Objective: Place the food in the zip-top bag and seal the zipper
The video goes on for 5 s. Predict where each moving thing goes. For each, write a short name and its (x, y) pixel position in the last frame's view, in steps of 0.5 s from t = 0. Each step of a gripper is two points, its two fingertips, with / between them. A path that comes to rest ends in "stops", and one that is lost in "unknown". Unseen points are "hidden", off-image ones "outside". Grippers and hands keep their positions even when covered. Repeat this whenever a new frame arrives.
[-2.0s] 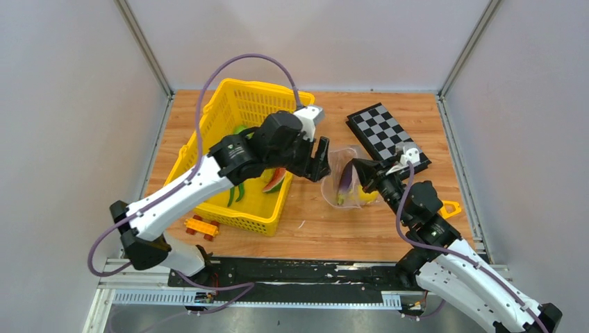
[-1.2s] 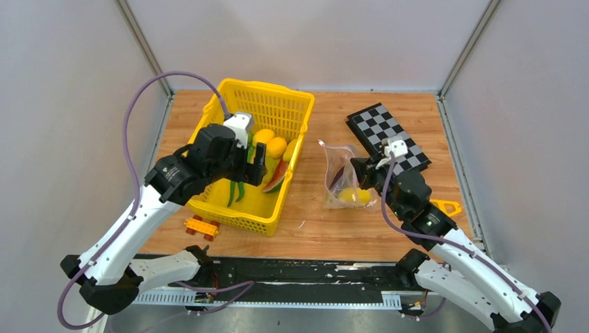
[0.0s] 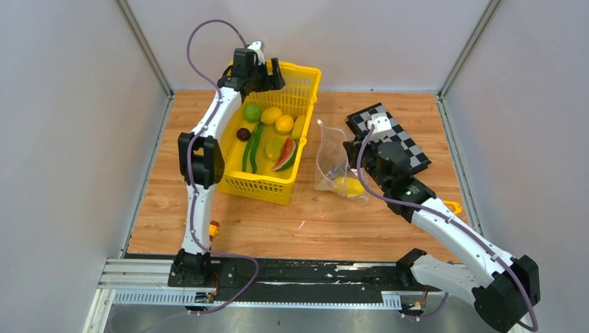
clear zip-top bag: (339, 167) (346, 174) stops
dark green cucumber: hidden hidden hidden hidden hidden hidden hidden hidden hidden (266, 112) (301, 137)
robot's left gripper: (264, 86)/(284, 84) (253, 115)/(272, 125) (244, 157)/(255, 175) (258, 168)/(262, 186) (266, 178)/(268, 194) (264, 177)/(267, 192) (262, 178)/(264, 184) (259, 155)/(262, 161) (258, 128)/(264, 134) (259, 101)/(265, 108) (307, 138)/(308, 149)
robot's right gripper: (344, 142)/(345, 142) (346, 154)/(347, 154) (346, 156)/(347, 155) (346, 157)/(346, 157) (346, 157)/(347, 156) (347, 156)/(348, 156) (350, 155)/(351, 154) (350, 155)/(351, 154) (350, 155)/(350, 154) (347, 156)/(348, 156) (342, 154)/(343, 154)

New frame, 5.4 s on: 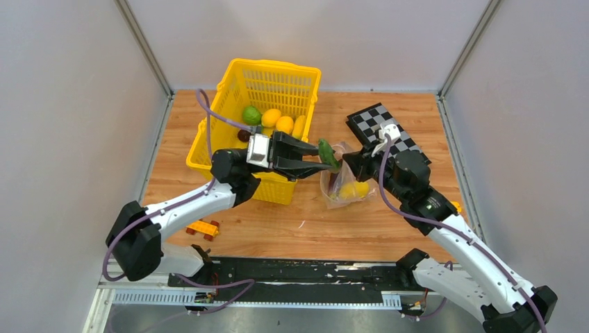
dark green cucumber: (328, 155) (342, 165) (331, 191) (329, 177) (329, 177) (329, 177) (329, 177) (330, 177) (330, 177) (329, 178) (326, 183)
yellow mango: (354, 190) (341, 194) (346, 193) stops
robot's left gripper: (334, 154)/(333, 164) (346, 164)/(346, 175) (342, 161)/(344, 179) (334, 148)/(339, 172) (294, 122)/(316, 145) (243, 123)/(270, 126) (246, 142)/(272, 142) (244, 150)/(263, 149) (245, 157)/(259, 158) (246, 162)/(256, 162) (249, 167)/(252, 167)

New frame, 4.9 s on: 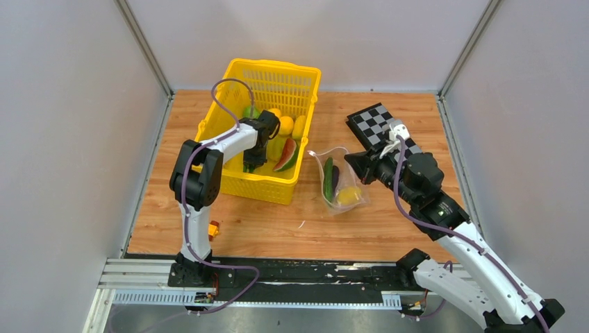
clear zip-top bag: (342, 181) (329, 186) (330, 184) (332, 183) (333, 181) (334, 176) (334, 171) stops
dark green cucumber: (328, 179) (320, 193) (321, 190) (322, 186) (323, 183) (323, 178) (324, 173) (324, 168) (324, 168) (323, 169) (322, 176)
long green chili pepper: (254, 149) (254, 148) (255, 137) (256, 126) (258, 121) (264, 138) (269, 154) (277, 170) (294, 177) (292, 175) (304, 173)
robot's left gripper: (248, 167)/(253, 167) (250, 167)/(252, 167) (250, 165)/(253, 165) (247, 157)/(250, 157) (244, 145)/(247, 145) (249, 155)/(252, 156) (242, 176)/(245, 177) (258, 195)/(260, 197) (270, 201)/(273, 202) (272, 196)/(275, 197) (291, 187)/(294, 188)
robot's right gripper: (345, 155)/(346, 155) (326, 165)/(327, 165) (335, 161)/(336, 161) (336, 160)/(337, 160) (336, 160)/(337, 159) (341, 154)/(342, 153) (343, 145)/(344, 145) (340, 141)/(341, 141) (340, 139)/(341, 139) (338, 140)/(339, 140) (324, 152)/(325, 151)

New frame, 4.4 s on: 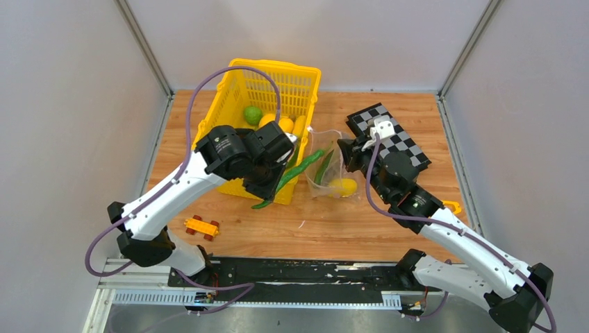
clear zip-top bag: (333, 167) (333, 170) (333, 174) (333, 181) stops
dark green cucumber: (323, 168) (322, 175) (323, 183) stops
long green chili pepper: (291, 176) (303, 173) (315, 174) (322, 178) (322, 184) stops
yellow mango: (342, 187) (347, 188) (351, 192) (351, 198) (343, 205) stops
robot's left gripper: (269, 198)/(272, 199) (289, 188)/(292, 189) (306, 182)/(309, 183) (321, 173)/(323, 175) (323, 168)/(331, 172) (316, 154)/(332, 161) (278, 139)/(302, 145) (229, 143)/(257, 144) (218, 166)/(244, 164) (230, 172)/(249, 170) (234, 174)/(247, 174)
robot's right gripper: (339, 140)/(340, 140) (325, 151)/(326, 150) (323, 158)/(323, 158) (328, 157)/(329, 157) (333, 154)/(334, 153) (338, 152)/(339, 152) (344, 151)/(345, 151) (344, 152)/(344, 151) (343, 152)/(343, 152) stops

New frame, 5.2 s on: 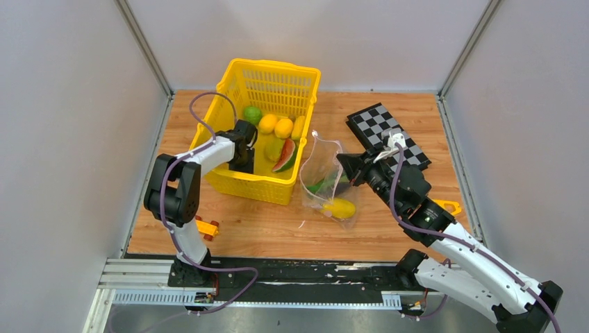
dark green cucumber: (326, 184) (327, 184) (327, 184) (327, 184) (326, 184) (326, 184) (325, 183) (331, 177) (333, 174) (322, 181) (318, 191)
long green chili pepper: (319, 187) (320, 187) (320, 187) (320, 187) (320, 187) (319, 187) (319, 186) (324, 179) (327, 177) (321, 183) (317, 193)
long green chili pepper: hidden hidden hidden hidden (249, 126) (257, 116) (279, 147) (292, 174) (305, 185) (313, 181) (313, 184)
yellow mango: (340, 208) (340, 208) (340, 208) (340, 208) (340, 208) (340, 208) (340, 207) (342, 203) (345, 201) stops
robot's left gripper: (238, 179)/(247, 179) (241, 180)/(243, 180) (242, 179)/(242, 179) (241, 173)/(241, 173) (245, 162)/(245, 162) (253, 162)/(253, 162) (266, 188)/(266, 188) (273, 216)/(273, 216) (282, 224)/(282, 224) (290, 214)/(290, 214) (299, 206)/(299, 206)
robot's right gripper: (339, 154)/(339, 154) (340, 154)/(340, 154) (340, 154)/(340, 154) (340, 154)/(340, 154) (340, 154)/(340, 154) (339, 154)/(339, 154) (338, 153)/(339, 153) (345, 145)/(346, 145) (347, 143)/(347, 143) (336, 153)/(337, 152) (326, 165)/(327, 164)

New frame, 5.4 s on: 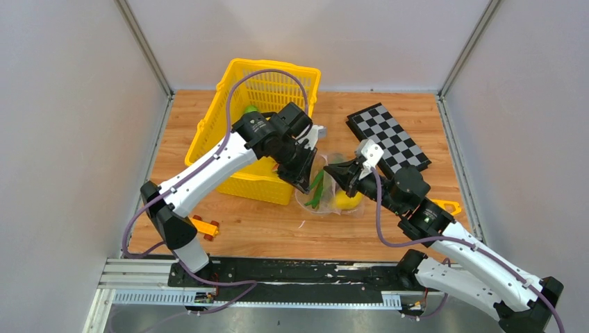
clear zip-top bag: (330, 185) (328, 197) (331, 191) (337, 183) (348, 177) (346, 178) (345, 180) stops
dark green cucumber: (318, 193) (323, 197) (327, 191) (333, 184) (340, 178) (339, 180) (337, 182) stops
long green chili pepper: (316, 196) (319, 199) (322, 193) (329, 184) (337, 178) (335, 180) (334, 182) stops
long green chili pepper: (316, 184) (318, 197) (321, 192) (327, 183) (336, 177) (334, 179) (333, 181) stops
yellow-green starfruit: hidden hidden hidden hidden (274, 148) (274, 148) hidden hidden hidden hidden (294, 138)
purple eggplant: hidden (341, 201) (345, 198) (351, 194) (359, 186) stops
yellow mango: (347, 200) (345, 219) (346, 217) (347, 213) (356, 204) stops
robot's left gripper: (308, 192)/(308, 192) (313, 185)/(316, 186) (311, 177)/(320, 180) (294, 164)/(309, 170) (254, 137)/(281, 138) (253, 145)/(278, 144) (260, 150)/(281, 148) (264, 156)/(276, 156) (256, 151)/(269, 150) (256, 137)/(269, 137) (299, 154)/(309, 162)
robot's right gripper: (324, 166)/(325, 166) (324, 164)/(325, 164) (334, 158)/(335, 158) (351, 151)/(351, 151) (360, 150)/(360, 150) (359, 152)/(360, 152) (354, 153)/(355, 153) stops

